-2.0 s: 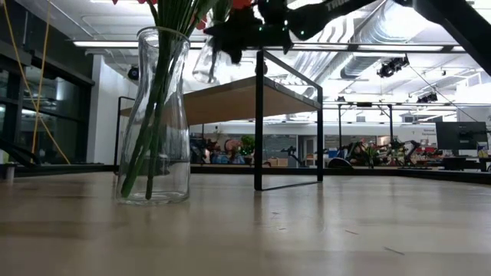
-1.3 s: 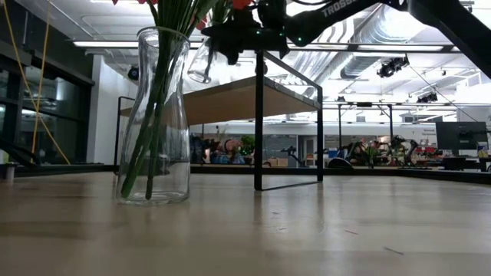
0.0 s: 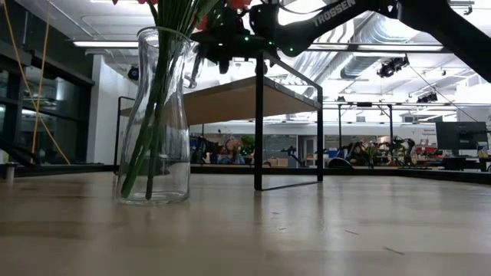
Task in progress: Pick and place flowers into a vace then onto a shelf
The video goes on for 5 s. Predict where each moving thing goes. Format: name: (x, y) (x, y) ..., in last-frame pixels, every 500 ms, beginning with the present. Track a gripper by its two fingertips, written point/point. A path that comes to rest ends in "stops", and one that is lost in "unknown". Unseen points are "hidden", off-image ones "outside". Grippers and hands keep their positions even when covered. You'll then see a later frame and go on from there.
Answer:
glass vase with leafy flowers: (195, 57) (193, 61) (199, 61) (219, 56) (248, 46) (268, 43) (267, 46) (265, 49) (264, 52) stops
robot's right gripper: (195, 31)/(195, 40) (191, 36)/(191, 44) (192, 41)/(192, 49) (211, 30)/(208, 39) (240, 18)/(235, 28) (268, 9)/(263, 18) (269, 3)/(262, 14) (260, 22)/(254, 31) (255, 33)/(249, 41) (255, 34)/(248, 45) (256, 38)/(250, 48)

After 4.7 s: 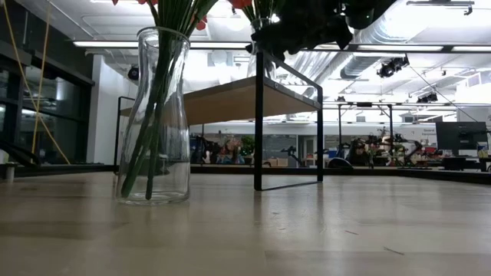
robot's right gripper: (255, 35)/(249, 45) (257, 38)/(251, 48) (260, 31)/(251, 44) (261, 33)/(250, 49) (264, 40)/(254, 56) (267, 36)/(256, 52) (273, 41)/(263, 58) (284, 42)/(275, 57) (303, 61)/(301, 69) (317, 44)/(317, 52) (326, 25)/(326, 34)

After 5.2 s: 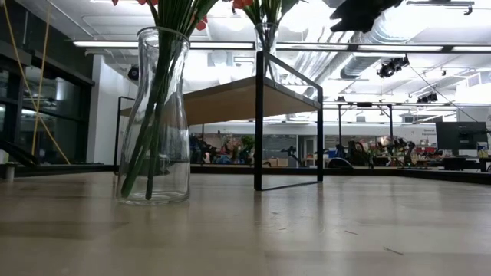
glass vase with red flowers: (156, 113) (156, 113) (156, 113) (156, 113) (156, 113) (156, 113) (156, 113) (156, 104) (155, 95) (154, 85) (164, 20)
robot's left gripper: outside outside outside (120, 23)/outside (129, 80)/(199, 67) (128, 92)/(194, 85) (140, 101)/(202, 97) (158, 103)/(216, 101) (175, 100)/(205, 99) (171, 86)/(203, 80) (180, 8)/outside
robot's right gripper: (329, 19)/(329, 30) (336, 6)/(337, 20) (340, 10)/(341, 24) (342, 13)/(342, 26) (344, 15)/(343, 28) stops

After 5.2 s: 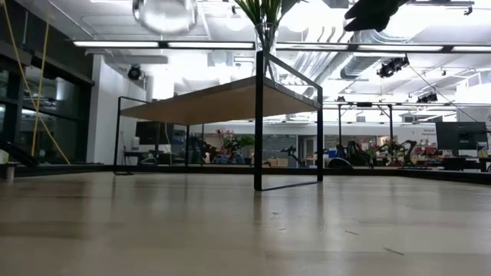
glass vase with red flowers: (165, 2) hidden hidden hidden (157, 34) (165, 51) (173, 68) (173, 71) (177, 72) stops
robot's left gripper: outside outside outside outside (150, 26)/(166, 27) (163, 52)/(178, 52) (173, 75)/(188, 74) (174, 82)/(190, 81) (175, 82)/(193, 81) (173, 85)/(192, 85) (171, 85)/(194, 84)
robot's right gripper: (345, 17)/(344, 29) (339, 9)/(339, 20) (337, 9)/(338, 18) (338, 14)/(340, 20) (338, 15)/(340, 21) (338, 14)/(340, 21) (339, 15)/(341, 21) (343, 10)/(345, 16) stops

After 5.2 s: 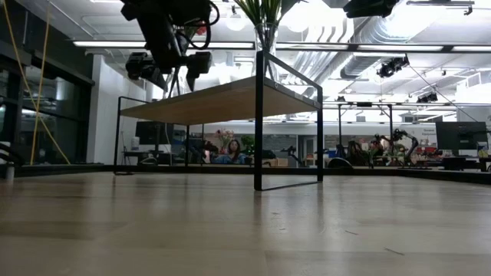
robot's left gripper: (170, 86)/(196, 85) (171, 72)/(199, 71) (166, 55)/(194, 48) outside outside outside (99, 40)/(108, 14) (107, 52)/(113, 25) (110, 80)/(117, 57) (116, 91)/(121, 65) (123, 81)/(129, 60)
robot's right gripper: (344, 9)/(345, 15) (344, 9)/(345, 15) (343, 9)/(345, 14) (353, 1)/(357, 4) outside outside outside/(392, 11) outside/(409, 14) outside/(406, 20) (410, 4)/(403, 23) (392, 24)/(380, 44)

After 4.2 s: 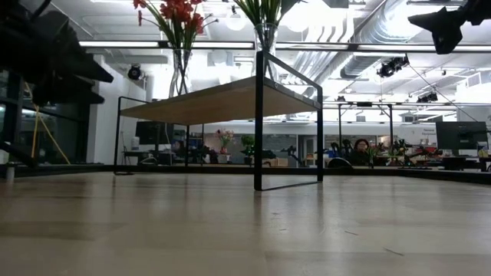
robot's left gripper: (107, 92)/(117, 69) (118, 90)/(126, 68) (122, 82)/(128, 61) (119, 90)/(129, 74) (127, 81)/(133, 62) (128, 81)/(132, 61) (118, 84)/(131, 73) (126, 90)/(129, 72) (127, 88)/(123, 67) (126, 92)/(121, 72) (126, 92)/(121, 72)
robot's right gripper: outside/(406, 18) (400, 7)/(392, 26) (391, 30)/(379, 51) (389, 30)/(376, 52) (395, 20)/(380, 42) (396, 18)/(380, 40) (379, 47)/(373, 61) (381, 49)/(373, 63) (389, 43)/(376, 59) stops

